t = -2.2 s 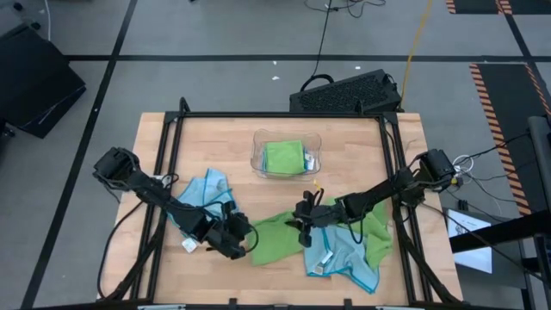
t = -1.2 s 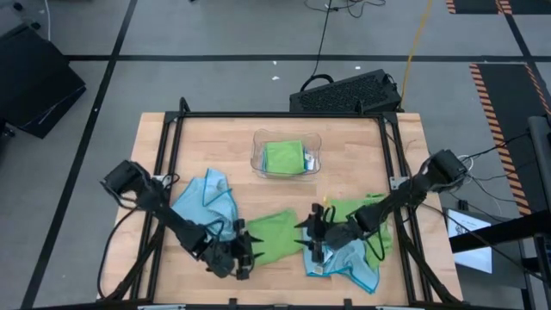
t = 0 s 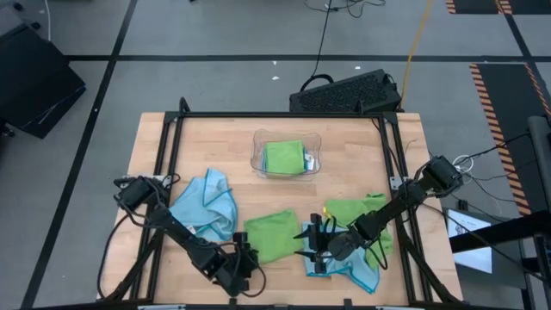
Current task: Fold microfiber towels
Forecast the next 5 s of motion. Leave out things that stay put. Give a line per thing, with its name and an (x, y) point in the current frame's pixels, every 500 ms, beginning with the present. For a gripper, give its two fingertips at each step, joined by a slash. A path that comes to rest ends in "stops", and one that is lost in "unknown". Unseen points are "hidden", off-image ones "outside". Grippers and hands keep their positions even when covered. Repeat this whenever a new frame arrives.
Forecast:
green microfiber towel: (274, 237) (273, 236) (269, 236) (267, 236) (267, 237) (268, 251) (266, 247) (263, 238) (269, 265) (264, 245) (265, 256)
robot's left gripper: (257, 251)/(258, 263) (256, 252)/(256, 254) (251, 252)/(251, 253) (248, 249)/(248, 250) (248, 248)/(248, 250) (249, 267)/(248, 268) (245, 261)/(245, 262) (244, 253)/(243, 254) (247, 279)/(247, 279) (244, 266)/(244, 267) (242, 274)/(242, 275)
robot's right gripper: (294, 252)/(293, 239) (295, 254)/(294, 241) (292, 262)/(290, 249) (293, 259)/(290, 247) (292, 252)/(291, 249) (296, 268)/(295, 267) (292, 260)/(292, 260) (290, 247)/(290, 246) (298, 273)/(298, 272) (293, 258)/(293, 257) (291, 269)/(291, 269)

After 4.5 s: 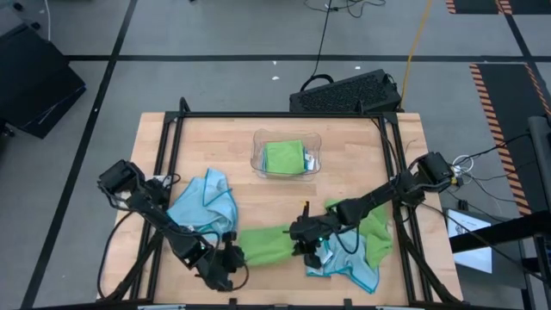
green microfiber towel: (264, 245) (265, 256) (266, 268) (263, 269) (259, 265) (261, 265) (263, 263) (263, 262) (263, 262) (260, 263) (256, 263)
robot's left gripper: (244, 266)/(244, 267) (242, 274)/(242, 275) (242, 287)/(242, 288) (236, 275)/(236, 276) (232, 277)/(232, 277) (236, 273)/(236, 274) (239, 271)/(239, 272) (240, 269)/(240, 269) (239, 266)/(239, 266) (242, 260)/(242, 261) (233, 277)/(232, 279)
robot's right gripper: (293, 258)/(293, 257) (291, 269)/(291, 269) (297, 280)/(297, 280) (290, 268)/(290, 268) (285, 269)/(284, 263) (285, 282)/(278, 262) (277, 282)/(273, 262) (284, 275)/(280, 257) (281, 273)/(280, 272) (281, 269)/(281, 269) (275, 266)/(275, 265)

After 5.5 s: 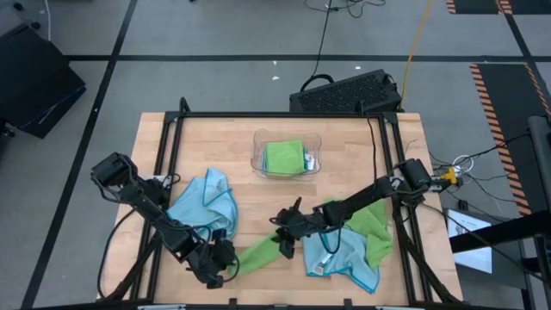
robot's left gripper: (234, 263)/(234, 264) (234, 269)/(234, 272) (230, 259)/(230, 271) (242, 240)/(243, 254) (244, 258)/(245, 270) (243, 253)/(242, 267) (249, 250)/(249, 264) (267, 252)/(267, 267) (274, 260)/(274, 274) (258, 265)/(259, 283) (256, 256)/(258, 273)
robot's right gripper: (271, 241)/(273, 236) (272, 246)/(273, 237) (274, 234)/(276, 224) (259, 253)/(259, 250) (260, 247)/(260, 247) (268, 255)/(268, 255) (279, 258)/(279, 255) (293, 265)/(292, 259) (295, 264)/(292, 256) (290, 268)/(288, 260) (290, 268)/(288, 260)

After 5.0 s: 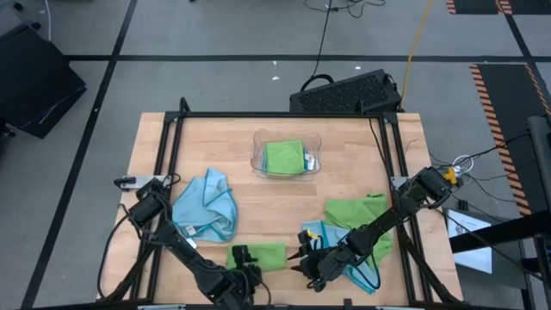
green microfiber towel: (256, 257) (255, 253) (253, 248) (261, 250) (261, 251) (261, 250) (260, 249) (262, 241) (268, 214) (288, 152) (288, 145)
robot's left gripper: (256, 256)/(258, 273) (251, 254)/(252, 259) (254, 253)/(254, 253) (260, 253)/(260, 254) (261, 253)/(261, 254) (261, 251)/(261, 258) (262, 248)/(263, 259) (261, 249)/(261, 250) (265, 208)/(265, 209) (286, 144)/(286, 145) (288, 140)/(288, 140)
robot's right gripper: (290, 268)/(288, 260) (290, 268)/(288, 260) (285, 273)/(282, 264) (278, 269)/(275, 252) (277, 255)/(276, 246) (275, 252)/(275, 251) (275, 252)/(275, 251) (275, 254)/(275, 252) (300, 242)/(299, 230) (323, 208)/(325, 197) (333, 199)/(336, 189)

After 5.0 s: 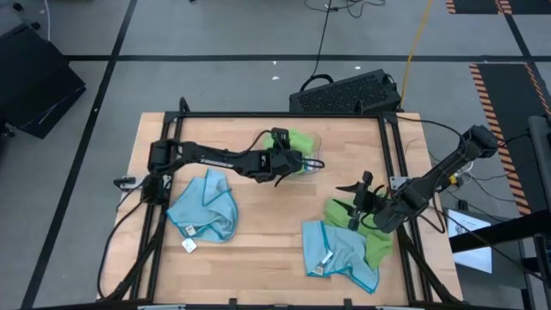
green microfiber towel: (288, 145) (289, 147) (290, 150) (290, 153) (288, 153) (287, 155) (287, 157) (288, 159) stops
robot's left gripper: (288, 140)/(288, 140) (289, 138)/(289, 139) (290, 143)/(290, 147) (291, 148)/(291, 156) (286, 150)/(288, 159) (275, 156)/(278, 169) (271, 157)/(271, 158) (269, 161)/(268, 164) (280, 152)/(281, 163) (275, 160)/(275, 160) (273, 166)/(274, 166)

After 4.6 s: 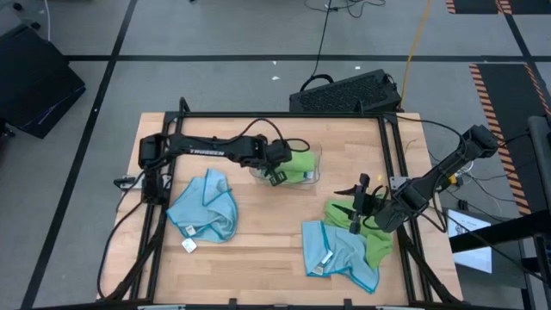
light blue towel with two white tags: (204, 209) (204, 209) (204, 209) (204, 209) (204, 209) (204, 209) (204, 209) (204, 209) (210, 213) (224, 224) (230, 232)
robot's left gripper: (274, 161)/(274, 161) (275, 162)/(276, 163) (265, 164)/(266, 164) (269, 163)/(269, 163) (259, 203)/(259, 203) (229, 228)/(234, 234) (233, 232)/(237, 240) (234, 236)/(235, 237) (241, 236)/(241, 236) (267, 252)/(267, 252) (260, 269)/(260, 270)
robot's right gripper: (332, 204)/(334, 193) (332, 204)/(334, 193) (332, 204)/(334, 193) (332, 204)/(334, 193) (331, 204)/(333, 194) (323, 226)/(323, 215) (320, 252)/(318, 241) (320, 250)/(318, 239) (316, 239)/(316, 228) (299, 261)/(297, 248) (280, 262)/(279, 250)

